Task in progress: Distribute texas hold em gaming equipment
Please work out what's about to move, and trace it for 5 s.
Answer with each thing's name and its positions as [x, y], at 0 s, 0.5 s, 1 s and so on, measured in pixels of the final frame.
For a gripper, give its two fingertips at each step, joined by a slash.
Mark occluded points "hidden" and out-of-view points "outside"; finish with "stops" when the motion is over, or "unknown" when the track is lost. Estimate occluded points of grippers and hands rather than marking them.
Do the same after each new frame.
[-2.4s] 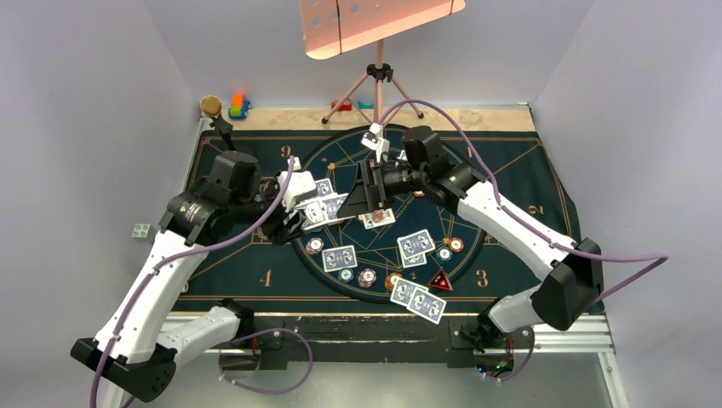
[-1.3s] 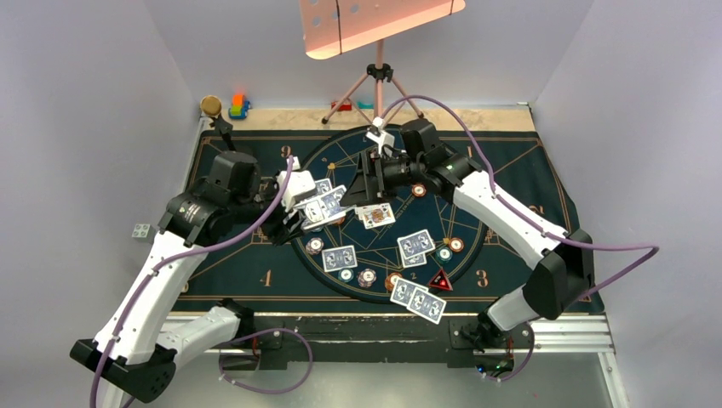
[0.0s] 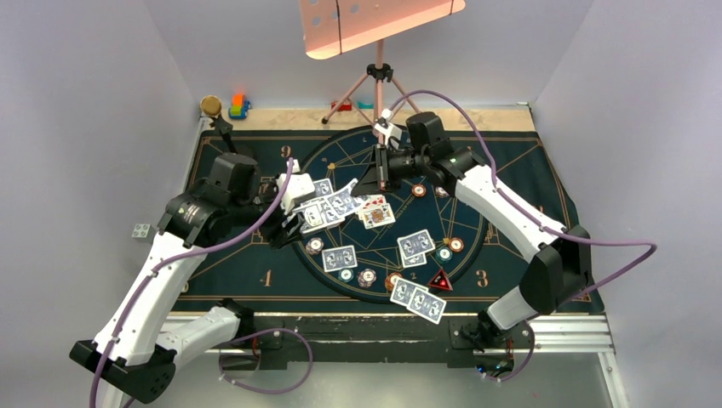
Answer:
blue-backed playing card: [344, 200] [371, 193] [378, 207] [376, 215] stops
blue-backed playing card: [323, 212] [323, 213] [323, 213] [323, 213] [323, 213] [323, 213] [323, 213] [325, 214] [331, 212] [342, 204] [357, 195]
right gripper: [351, 192]/[353, 195] [375, 186]/[377, 189] [381, 199]/[384, 202] [383, 203]/[388, 206] [393, 200]/[402, 204] [364, 177]/[370, 182] [330, 193]/[337, 197] [324, 203]/[330, 207] [333, 205]/[337, 208] [347, 198]/[350, 201] [365, 187]/[368, 191]

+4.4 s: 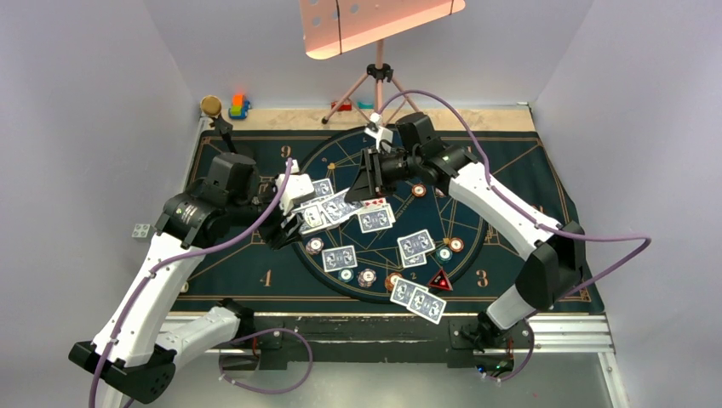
deck of blue-backed cards: [318, 216] [318, 215] [319, 215] [321, 219] [324, 225] [324, 235] [322, 246] [321, 257] [318, 269] [314, 278] [314, 278]
blue-backed playing card: [341, 205] [354, 196] [374, 189] [375, 208] [377, 220] [377, 225] stops
left gripper: [305, 215]/[305, 225] [305, 215]/[305, 225] [303, 216]/[303, 225] [304, 221]/[304, 230] [307, 226]/[307, 235] [308, 235]/[308, 244] [309, 245]/[309, 254] [310, 255]/[309, 263] [312, 265]/[309, 274] [312, 253]/[306, 265] [309, 215]/[297, 230]
right gripper: [344, 200]/[347, 203] [363, 188]/[365, 192] [381, 182]/[383, 185] [380, 196]/[384, 199] [384, 208]/[392, 213] [387, 212]/[397, 217] [386, 212]/[396, 217] [385, 213]/[396, 217] [389, 210]/[399, 213] [394, 201]/[405, 203] [411, 188]/[425, 191]

